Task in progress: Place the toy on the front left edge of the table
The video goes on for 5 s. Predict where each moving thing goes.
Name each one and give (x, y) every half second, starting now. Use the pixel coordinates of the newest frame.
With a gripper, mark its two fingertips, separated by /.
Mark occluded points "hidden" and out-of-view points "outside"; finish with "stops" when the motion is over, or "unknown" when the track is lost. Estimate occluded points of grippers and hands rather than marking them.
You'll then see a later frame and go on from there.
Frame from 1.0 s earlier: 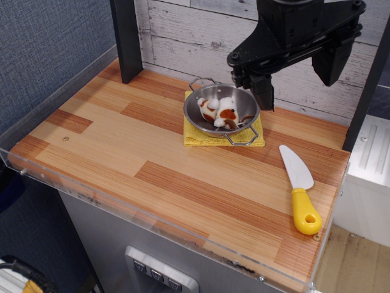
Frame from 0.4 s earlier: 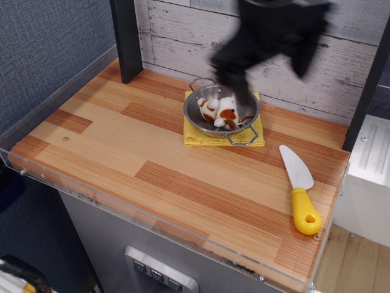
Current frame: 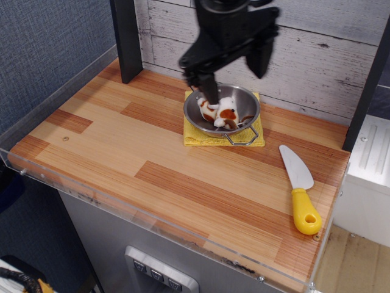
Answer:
white and brown plush dog: (221, 114) (221, 114) (221, 114) (222, 115) (221, 117) (220, 119) (205, 99) (187, 75) (147, 65) (98, 96) (68, 118)
black robot gripper: (214, 104)/(260, 78) (206, 105)/(244, 80) (208, 115)/(242, 91) (211, 125)/(239, 105) (215, 126)/(234, 113) (216, 126)/(232, 115) (201, 105)/(217, 92) (182, 78)/(198, 64) (140, 67)/(158, 51) (90, 99)/(107, 83) (62, 122)/(76, 107)

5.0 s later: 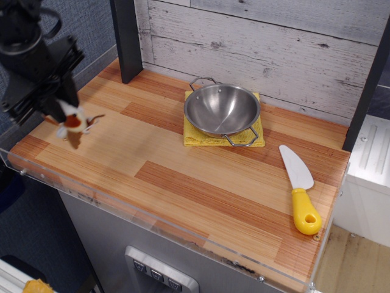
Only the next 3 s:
white and brown plush dog: (68, 118) (68, 127) (68, 135) (68, 144) stops
black robot gripper: (62, 122)/(76, 107) (62, 134)/(79, 114) (62, 147)/(83, 120) (63, 159)/(86, 127) (69, 136)/(95, 100) (77, 104)/(105, 65) (82, 85)/(111, 44)

